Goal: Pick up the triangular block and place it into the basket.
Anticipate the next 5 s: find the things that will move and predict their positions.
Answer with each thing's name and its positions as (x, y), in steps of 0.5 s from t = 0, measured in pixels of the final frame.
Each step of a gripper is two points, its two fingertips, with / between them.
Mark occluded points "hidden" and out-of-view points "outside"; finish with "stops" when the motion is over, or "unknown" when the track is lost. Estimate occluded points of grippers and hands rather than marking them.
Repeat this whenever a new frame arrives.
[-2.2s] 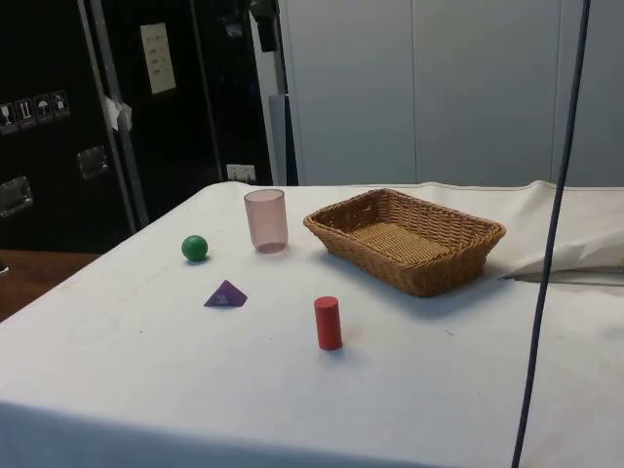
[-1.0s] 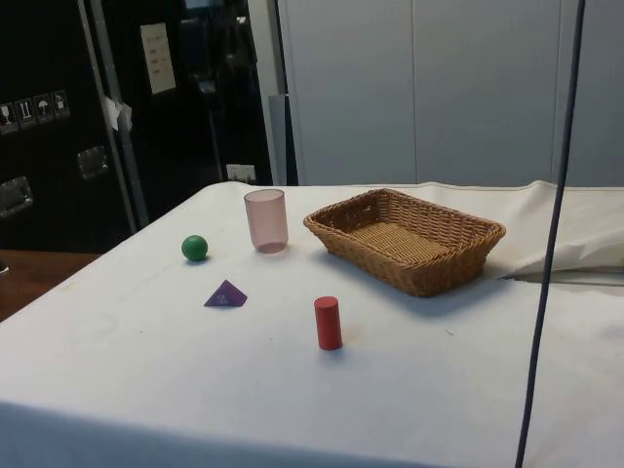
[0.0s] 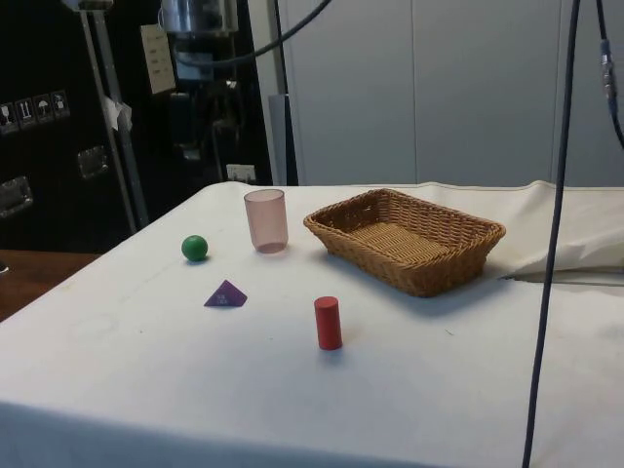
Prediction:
purple triangular block: (226, 296) (226, 296) (226, 296) (226, 296) (226, 296) (226, 296) (226, 296) (227, 295) (225, 282) (220, 251) (222, 214)
robot gripper: (193, 159)/(226, 139) (199, 196)/(230, 174) (204, 234)/(234, 208) (208, 263)/(235, 235) (209, 278)/(232, 249) (213, 289)/(236, 259) (214, 297)/(236, 267) (217, 300)/(232, 280) (218, 285)/(226, 276) (213, 254)/(220, 246) (214, 216)/(222, 209)

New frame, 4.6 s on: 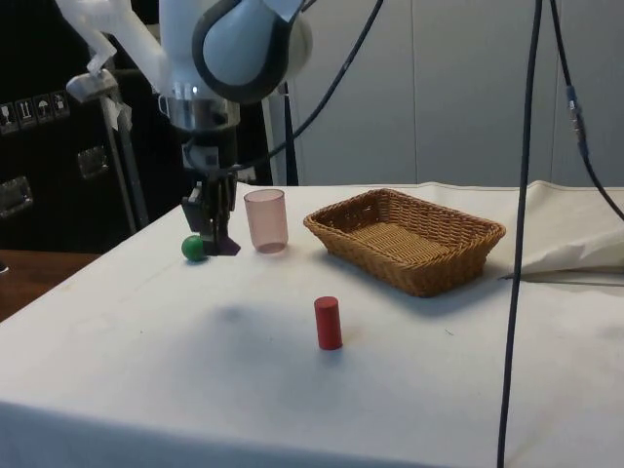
purple triangular block: (219, 245) (222, 206) (251, 186) (281, 177) (312, 176) (344, 176) (370, 192) (387, 212) (395, 221) (399, 221) (401, 230)
robot gripper: (212, 248)/(219, 240) (215, 208)/(222, 201) (244, 187)/(251, 181) (275, 178)/(281, 172) (307, 177)/(312, 171) (340, 177)/(344, 171) (366, 193)/(370, 187) (384, 213)/(387, 207) (390, 231)/(393, 216) (391, 237)/(397, 212) (390, 231)/(396, 209)

